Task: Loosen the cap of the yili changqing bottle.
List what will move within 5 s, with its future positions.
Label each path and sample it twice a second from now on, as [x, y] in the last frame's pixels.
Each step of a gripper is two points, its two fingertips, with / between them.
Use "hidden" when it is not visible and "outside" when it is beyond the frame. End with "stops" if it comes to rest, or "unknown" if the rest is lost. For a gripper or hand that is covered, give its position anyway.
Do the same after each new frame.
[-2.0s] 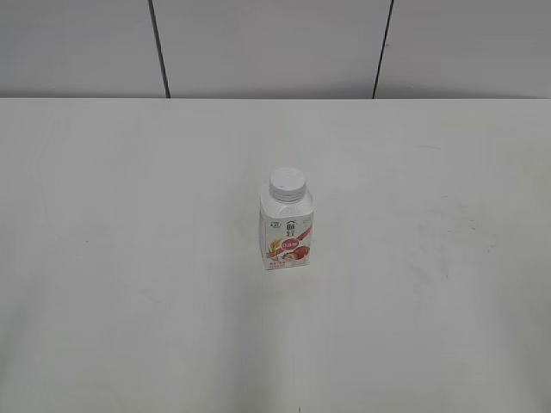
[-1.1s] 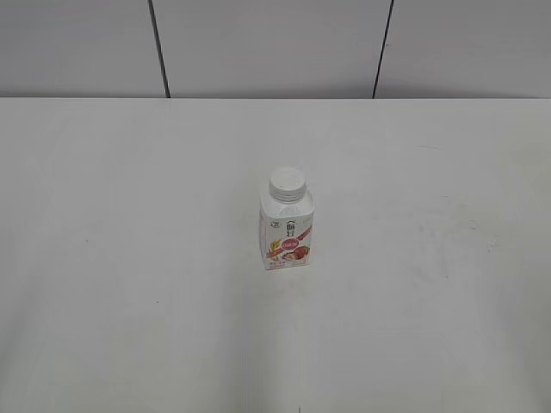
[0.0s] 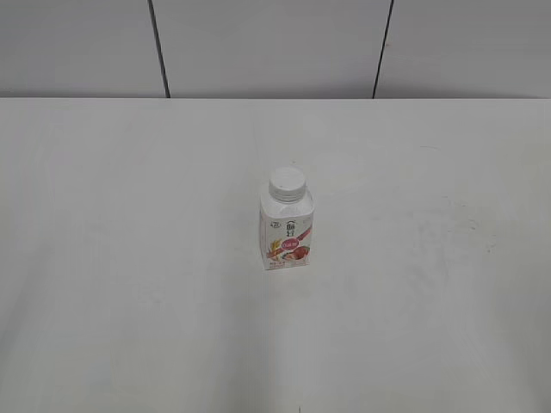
robot's left gripper: outside outside outside outside outside/[10, 102] [84, 124]/[114, 137] [177, 165]/[192, 188] [235, 182]/[244, 219] [273, 186]/[283, 225] [271, 184]/[284, 220] [276, 193]/[288, 222]

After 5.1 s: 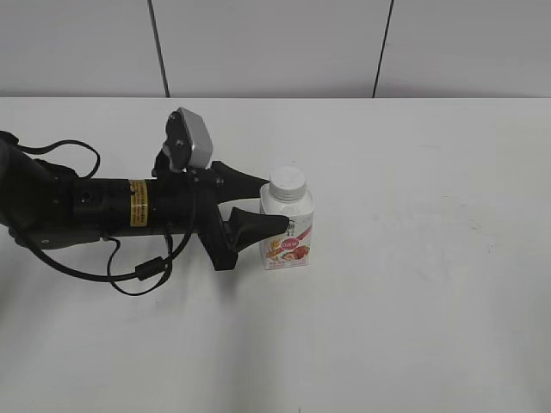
robot's left gripper: [277, 194]/[288, 220] [277, 194]/[288, 220] [277, 195]/[288, 220] [280, 190]/[290, 218] [282, 202]/[290, 232] [281, 204]/[289, 234] [277, 207]/[284, 236] stops
robot's right gripper: outside outside outside [548, 214]/outside [518, 181]/outside [473, 169]/[524, 165] [355, 162]/[402, 152] [291, 166]/[335, 154] [272, 185]/[311, 174] [271, 189]/[310, 178] [272, 196]/[307, 186]

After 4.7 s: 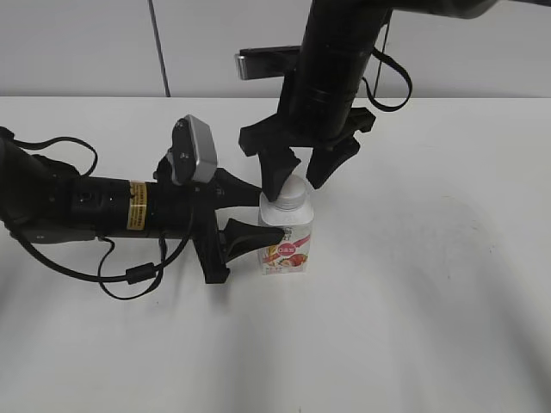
white bottle cap: [288, 189] [288, 190] [288, 189] [288, 188] [292, 152] [303, 142] [380, 158] [413, 204] [407, 215] [404, 226] [403, 233]
robot's right gripper: [270, 193]/[309, 182] [274, 196]/[302, 187] [287, 203]/[289, 179] [294, 201]/[283, 176] [290, 162]/[294, 136] [280, 149]/[311, 143] [368, 144]/[399, 139] [405, 217]/[435, 215] [391, 214]/[419, 212] [392, 228]/[421, 226] [384, 230]/[427, 226]

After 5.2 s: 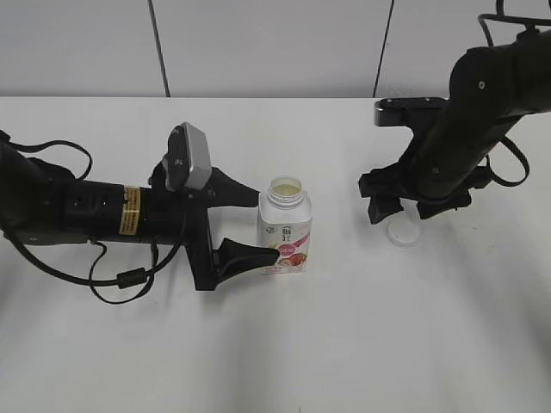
robot's left gripper: [268, 208]/[277, 250] [234, 172]/[243, 211] [172, 68]/[196, 110] [49, 24]/[94, 58] outside outside outside outside stops
robot's right gripper: [375, 218]/[418, 213] [367, 202]/[411, 194] [400, 144]/[448, 128] [474, 108]/[528, 90] [528, 98]/outside [539, 120]/outside outside outside outside stops

